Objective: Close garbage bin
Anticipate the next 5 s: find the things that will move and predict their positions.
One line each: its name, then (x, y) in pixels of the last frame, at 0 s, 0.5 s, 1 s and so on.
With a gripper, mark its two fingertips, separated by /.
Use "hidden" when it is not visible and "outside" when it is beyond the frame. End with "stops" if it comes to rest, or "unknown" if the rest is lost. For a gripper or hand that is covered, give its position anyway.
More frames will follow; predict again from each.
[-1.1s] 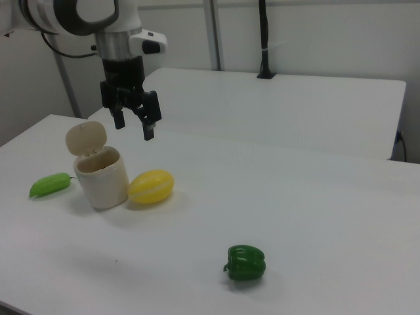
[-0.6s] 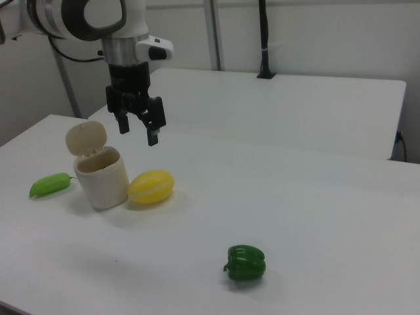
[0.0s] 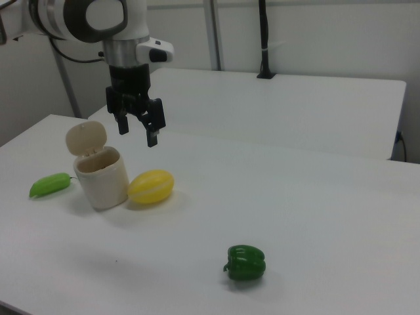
beige garbage bin lid: (86, 138) (86, 138) (86, 138) (86, 138) (86, 138) (86, 138) (87, 139) (88, 141) (89, 143) (91, 147) (94, 153)
gripper: (151, 144)/(126, 134) (151, 145)/(125, 134) (142, 146)/(133, 142) (143, 137)/(143, 137) (131, 122)/(131, 122) (102, 107)/(102, 107) (88, 105)/(88, 105) (82, 115)/(81, 115) (93, 127)/(93, 127) (94, 146)/(94, 146) (97, 158)/(97, 158)

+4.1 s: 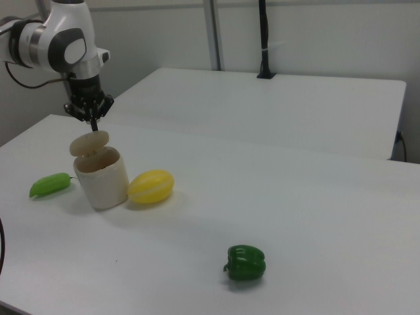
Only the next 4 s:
beige garbage bin lid: (89, 143) (92, 149) (95, 154) (98, 159) stops
gripper: (95, 129)/(95, 130) (95, 151)/(95, 151) (98, 160)/(98, 160) (100, 165)/(100, 165) (100, 164)/(100, 165) (105, 143)/(105, 143) (108, 132)/(107, 131) (148, 147)/(139, 144) (181, 144)/(152, 133)

